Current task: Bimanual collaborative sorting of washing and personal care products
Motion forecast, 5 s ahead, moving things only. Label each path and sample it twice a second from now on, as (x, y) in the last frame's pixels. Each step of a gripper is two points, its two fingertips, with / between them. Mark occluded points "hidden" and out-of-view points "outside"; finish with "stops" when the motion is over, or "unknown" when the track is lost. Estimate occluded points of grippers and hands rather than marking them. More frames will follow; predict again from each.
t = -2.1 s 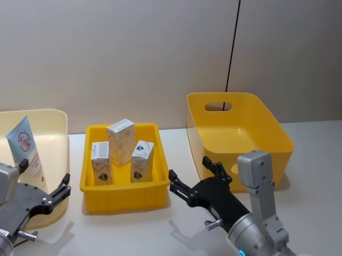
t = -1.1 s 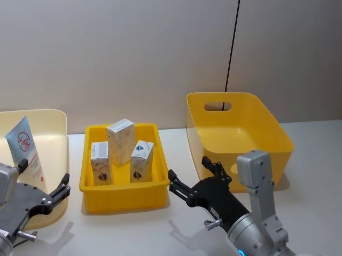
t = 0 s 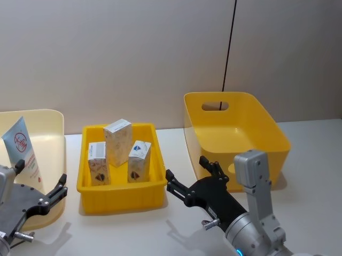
blue and white cleanser tube: (25, 158) (25, 158) (25, 158) (25, 158) (25, 158) (25, 158) (24, 157) (24, 150) (25, 138) (36, 124) (65, 129)
robot's left gripper: (21, 159)/(62, 173) (8, 158)/(50, 170) outside/(35, 164) outside/(33, 159) outside/(35, 151) (2, 144)/(38, 147) (11, 143)/(32, 144) (16, 141)/(26, 142) (17, 120)/(27, 122) (31, 106)/(39, 109) (62, 111)/(70, 116)

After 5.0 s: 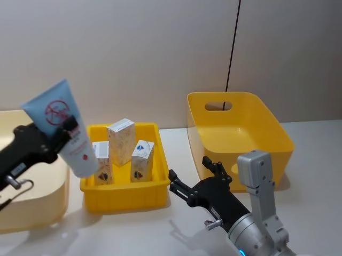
blue and white cleanser tube: (65, 129) (94, 149) (106, 157) (109, 159) (108, 160) (107, 161) (107, 161) (107, 162) (106, 162) (106, 163) (109, 161)
robot's left gripper: (62, 111)/(70, 116) (95, 130)/(101, 136) (106, 138)/(113, 144) (109, 140)/(116, 147) (110, 141)/(117, 148) (111, 141)/(117, 148) (110, 141)/(117, 148) (111, 141)/(117, 148) (110, 141)/(117, 148) (110, 140)/(119, 149) (106, 134)/(125, 154)
robot's right gripper: (169, 174)/(201, 160) (169, 174)/(201, 160) (169, 174)/(201, 160) (165, 174)/(196, 157) (152, 177)/(181, 155) (134, 181)/(159, 156) (115, 187)/(137, 160) (94, 192)/(115, 162) (87, 190)/(103, 166) (86, 188)/(98, 169) (86, 187)/(97, 170)

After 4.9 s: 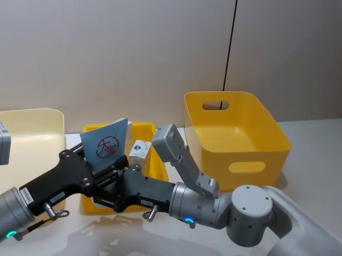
blue and white cleanser tube: (105, 163) (123, 152) (141, 141) (170, 121) (199, 101) (223, 94) (246, 90) (264, 88) (256, 95) (248, 95) hidden
robot's right gripper: (86, 187)/(97, 170) (91, 182)/(103, 166) (118, 160)/(131, 148) (148, 137)/(163, 128) (177, 113)/(193, 106) (208, 92)/(226, 87) (236, 86)/(255, 83) (252, 100)/(271, 97) (246, 106)/(264, 103) (235, 106)/(258, 102) (228, 108)/(261, 101)

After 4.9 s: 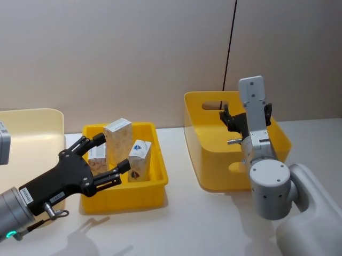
robot's left gripper: (103, 132)/(127, 158) (103, 132)/(127, 158) (103, 132)/(127, 158) (101, 133)/(126, 158) (88, 141)/(117, 163) (71, 148)/(103, 167) (49, 154)/(85, 171) (26, 158)/(66, 173) (21, 159)/(62, 173) stops
robot's right gripper: (228, 108)/(261, 101) (227, 107)/(260, 101) (218, 96)/(252, 90) (211, 91)/(246, 84) (199, 116)/(233, 107) (183, 146)/(216, 135) (170, 172)/(202, 158) (168, 174)/(201, 160) (169, 174)/(201, 160) (161, 174)/(192, 157) (145, 174)/(174, 155)

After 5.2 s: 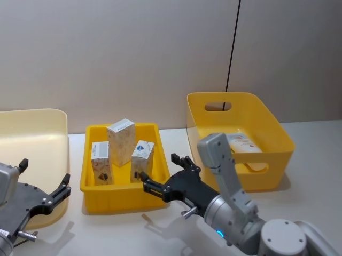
small carton with blue logo on top: (141, 162) (141, 162) (141, 162) (141, 162) (141, 162) (141, 162) (141, 161) (142, 161) (143, 157) (145, 145) (162, 115)
robot's right gripper: (140, 176)/(170, 157) (130, 178)/(160, 161) (126, 170)/(156, 156) (123, 166)/(154, 152) (120, 164)/(150, 151) (123, 161)/(154, 150) (125, 158)/(156, 147) (131, 154)/(151, 147) (135, 152)/(148, 148) (138, 135)/(151, 131) (151, 105)/(165, 100)

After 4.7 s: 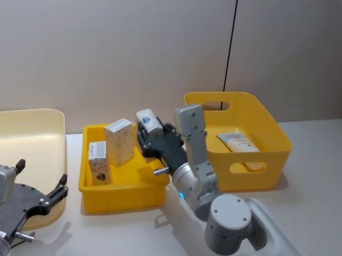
small carton with blue logo on top: (149, 135) (171, 101) (215, 78) (248, 87) (251, 106) (239, 125) (230, 133) (222, 141) (213, 148) stops
robot's right gripper: (142, 124)/(156, 120) (165, 88)/(180, 84) (212, 65)/(228, 62) (243, 74)/(259, 72) (245, 94)/(261, 93) (232, 115)/(247, 113) (224, 125)/(241, 122) (215, 129)/(246, 125) (211, 122)/(245, 118) (205, 104)/(240, 98) (199, 111)/(234, 104)

